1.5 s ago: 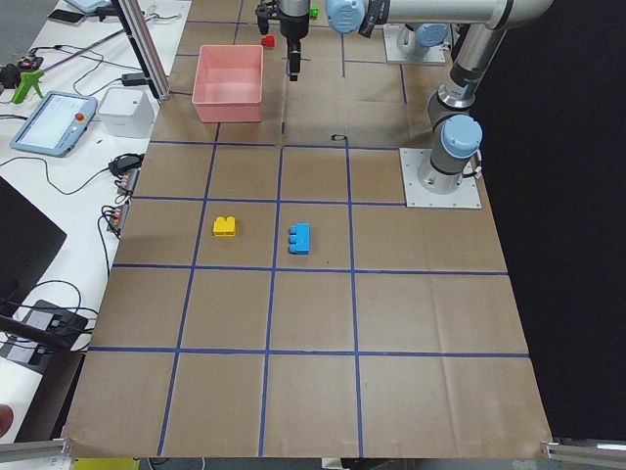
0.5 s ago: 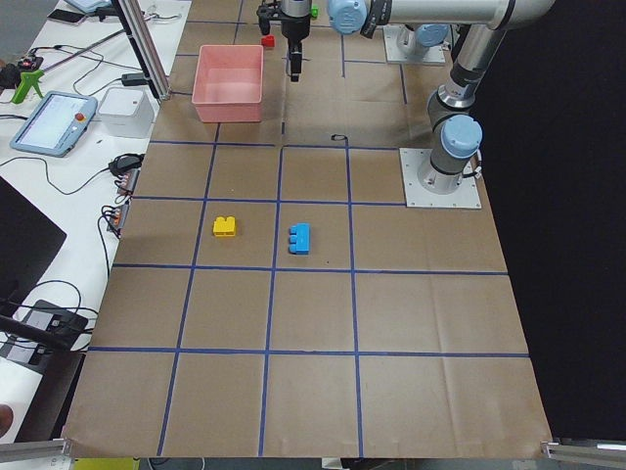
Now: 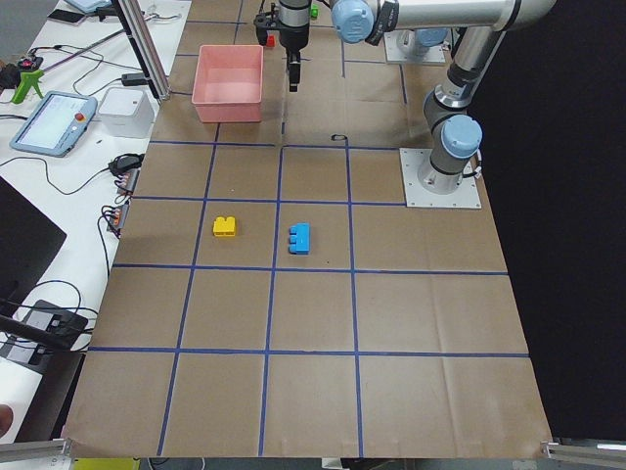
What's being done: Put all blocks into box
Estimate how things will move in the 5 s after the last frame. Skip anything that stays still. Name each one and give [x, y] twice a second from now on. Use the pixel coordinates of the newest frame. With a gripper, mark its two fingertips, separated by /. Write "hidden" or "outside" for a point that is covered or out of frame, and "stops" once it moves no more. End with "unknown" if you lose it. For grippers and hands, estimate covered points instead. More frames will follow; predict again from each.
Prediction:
robot's left gripper: [293, 94]/[291, 74] [300, 153]/[297, 129] [322, 203]/[318, 176] [313, 209]/[325, 184] [305, 203]/[332, 188] [305, 196]/[337, 195] [307, 208]/[337, 209] [300, 227]/[328, 228] [290, 231]/[317, 232] stops
robot's right gripper: outside outside outside outside outside [314, 11]/[315, 0] [314, 16]/[314, 5] [312, 19]/[312, 8] [312, 20]/[312, 10] [308, 12]/[307, 4] outside

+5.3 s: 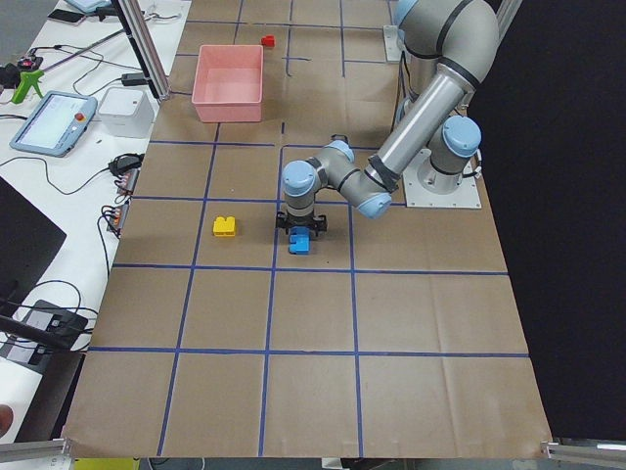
blue block: [299, 238] [299, 238] [299, 238] [297, 238] [294, 230] [287, 201] [266, 146] [247, 93] [234, 86] [222, 85] [215, 95]
green block: hidden hidden [224, 44] [229, 67] [232, 83] [232, 83] [232, 83] hidden hidden [232, 83] [232, 83]
robot's left gripper: [290, 233]/[317, 235] [289, 235]/[315, 237] [291, 236]/[313, 238] [292, 237]/[310, 238] [285, 231]/[304, 231] [277, 208]/[296, 200] [257, 158]/[270, 145] [237, 105]/[243, 91] [221, 82]/[225, 69] [214, 92]/[218, 80] [208, 83]/[214, 65]
robot's right gripper: outside [239, 31]/[232, 23] [232, 49]/[225, 42] [234, 50]/[222, 39] [235, 22]/[227, 9] [246, 13]/outside [265, 36]/[266, 23] [274, 45]/[275, 33] [273, 47]/[274, 38] [272, 48]/[272, 44] [270, 40]/[270, 36]

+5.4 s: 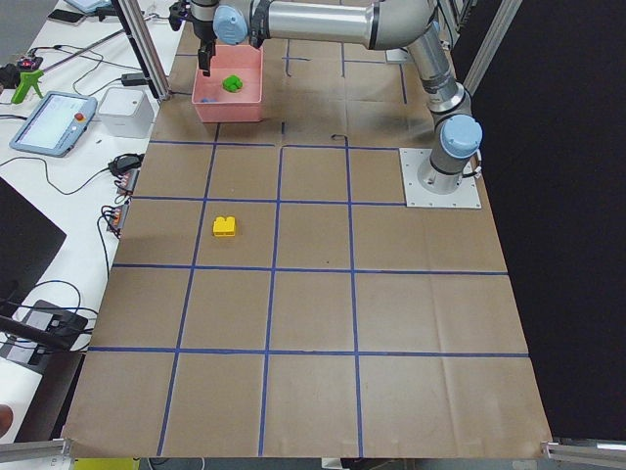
yellow block: [224, 226] [224, 226] [224, 226] [224, 226] [224, 226] [224, 226] [224, 219] [224, 187] [224, 148] [223, 94] [225, 95]
red block: hidden hidden [208, 46] [209, 65] [211, 84] [211, 85] [211, 85] hidden hidden [211, 85] [211, 85]
robot's left gripper: [208, 83]/[212, 64] [212, 140]/[213, 116] [221, 193]/[220, 167] [219, 221]/[219, 196] [220, 233]/[222, 209] [225, 237]/[227, 216] [226, 237]/[227, 221] [222, 216]/[224, 200] [226, 163]/[226, 146] [227, 99]/[224, 85] [229, 88]/[225, 76]
robot's right gripper: [255, 25]/[254, 21] [222, 36]/[219, 31] [216, 46]/[211, 40] [227, 42]/[218, 31] [262, 10]/outside outside outside stops

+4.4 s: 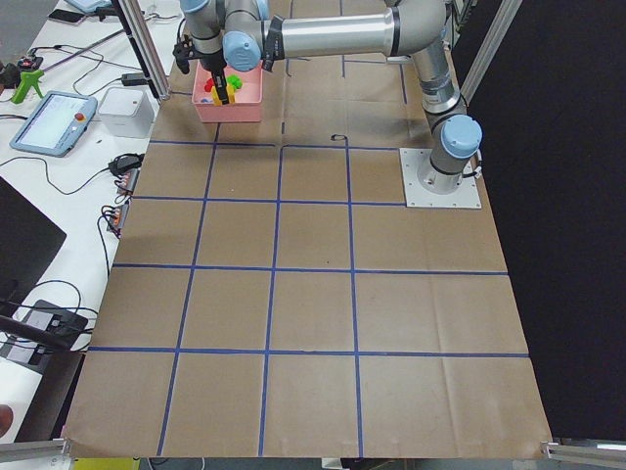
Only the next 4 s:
robot's left gripper: [226, 107]/[224, 93] [229, 86]/[225, 74] [231, 93]/[227, 81] [226, 84]/[224, 65] [242, 81]/[245, 62] [275, 85]/[279, 65] [282, 83]/[286, 63] stops

